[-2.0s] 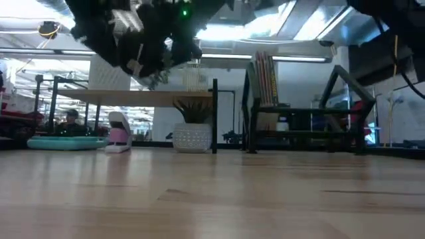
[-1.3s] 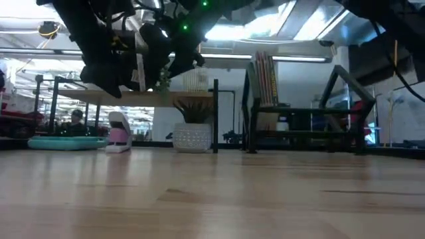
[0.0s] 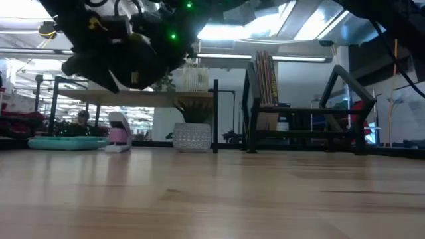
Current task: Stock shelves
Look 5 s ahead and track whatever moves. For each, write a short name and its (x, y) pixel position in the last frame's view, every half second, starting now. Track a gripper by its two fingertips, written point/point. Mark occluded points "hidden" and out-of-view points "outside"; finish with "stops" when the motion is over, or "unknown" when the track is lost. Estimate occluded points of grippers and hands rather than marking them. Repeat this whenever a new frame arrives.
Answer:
succulent plant in black pot: (135, 64) (140, 61) (149, 64) (152, 70) (155, 75) stops
left gripper: (118, 93)/(106, 78) (124, 85)/(114, 77) (127, 87)/(118, 80) (127, 87)/(120, 80) (127, 88)/(121, 81) (134, 70)/(128, 64) (143, 47)/(136, 42) (143, 39)/(137, 32) (147, 56)/(140, 49) (155, 64)/(147, 59) (160, 58)/(153, 55)
right gripper: (139, 62)/(151, 76) (141, 65)/(151, 77) (146, 70)/(158, 81) (151, 72)/(162, 83) (156, 74)/(167, 84) (160, 69)/(168, 75) (162, 63)/(168, 67) (146, 58)/(150, 60) (140, 69)/(146, 71) (144, 77)/(151, 80) (145, 74)/(152, 79)

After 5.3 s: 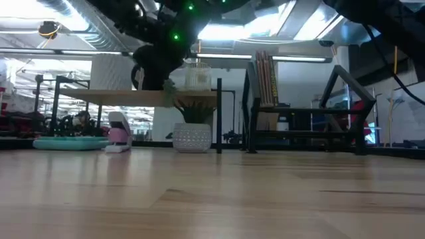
left gripper: (163, 54)/(156, 53) (155, 67)/(145, 65) (152, 67)/(141, 65) (147, 70)/(137, 67) (138, 70)/(129, 69) (143, 70)/(135, 69) (147, 69)/(141, 69) (127, 52)/(120, 47) (106, 36)/(99, 25) (85, 19)/(78, 3) (88, 24)/(81, 7)
right gripper: (145, 73)/(153, 78) (141, 71)/(149, 76) (141, 75)/(150, 79) (144, 77)/(152, 82) (147, 76)/(155, 82) (152, 71)/(160, 75) (158, 66)/(164, 69) outside outside outside (286, 28)/(291, 33)

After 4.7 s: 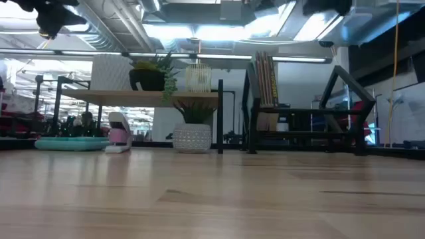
black paperback The Outsiders: (273, 92) (273, 92) (273, 92) (277, 95) (285, 100) (290, 88) (294, 72) (298, 56) (330, 44) (375, 106) (362, 147)
left gripper: (87, 21)/(80, 3) (88, 25)/(82, 9) (102, 35)/(100, 24) (107, 38)/(107, 29) stops
right gripper: (303, 13)/(309, 15) (275, 39)/(279, 44) (272, 67)/(277, 79) (271, 84)/(285, 88) (280, 90)/(289, 91) (287, 76)/(294, 77) (293, 57)/(299, 59) (299, 39)/(305, 41) (319, 12)/(328, 15) (348, 81)/(357, 84) (332, 153)/(341, 158)

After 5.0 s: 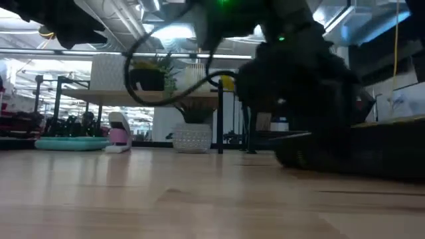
black paperback The Outsiders: (362, 147) (336, 153) (310, 158) (355, 162) (397, 163) (411, 162) (422, 161) stops
right gripper: (332, 153)/(341, 158) (317, 151)/(325, 154) (302, 150)/(309, 151) (367, 154)/(373, 154) (395, 136)/(402, 137) (335, 84)/(345, 87) (286, 45)/(299, 49) (278, 56)/(290, 58) (270, 67)/(282, 67) (273, 69)/(280, 69) (272, 69)/(279, 69)

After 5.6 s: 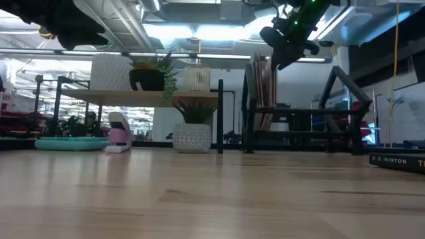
thin illustrated book with tan back: (271, 92) (271, 92) (273, 92) (275, 92) (276, 92) (295, 60) (339, 64) (315, 105) (292, 146) (301, 166) (333, 171)
right gripper: (272, 70)/(278, 70) (270, 72)/(276, 74) (276, 74)/(282, 75) (277, 74)/(284, 74) (276, 74)/(284, 73) (286, 35)/(292, 35) (306, 31)/(311, 30) (276, 62)/(286, 63) (246, 94)/(261, 97) (263, 123)/(277, 126) (311, 152)/(322, 154)

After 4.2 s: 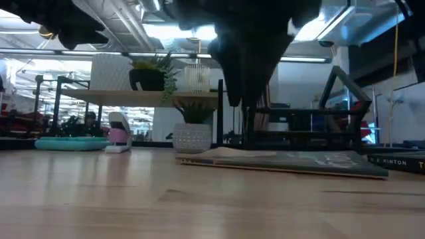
thin illustrated book with tan back: (282, 163) (314, 168) (346, 174) (325, 180) (324, 178) (357, 177) (373, 177) (382, 175) (388, 173) stops
right gripper: (234, 106)/(251, 110) (282, 135)/(295, 137) (330, 163)/(339, 165) (310, 154)/(354, 158) (325, 166)/(344, 167) (342, 155)/(356, 158) (351, 161)/(371, 167) (348, 143)/(366, 146) (321, 97)/(331, 95) (279, 80)/(293, 77) (265, 69)/(280, 70)

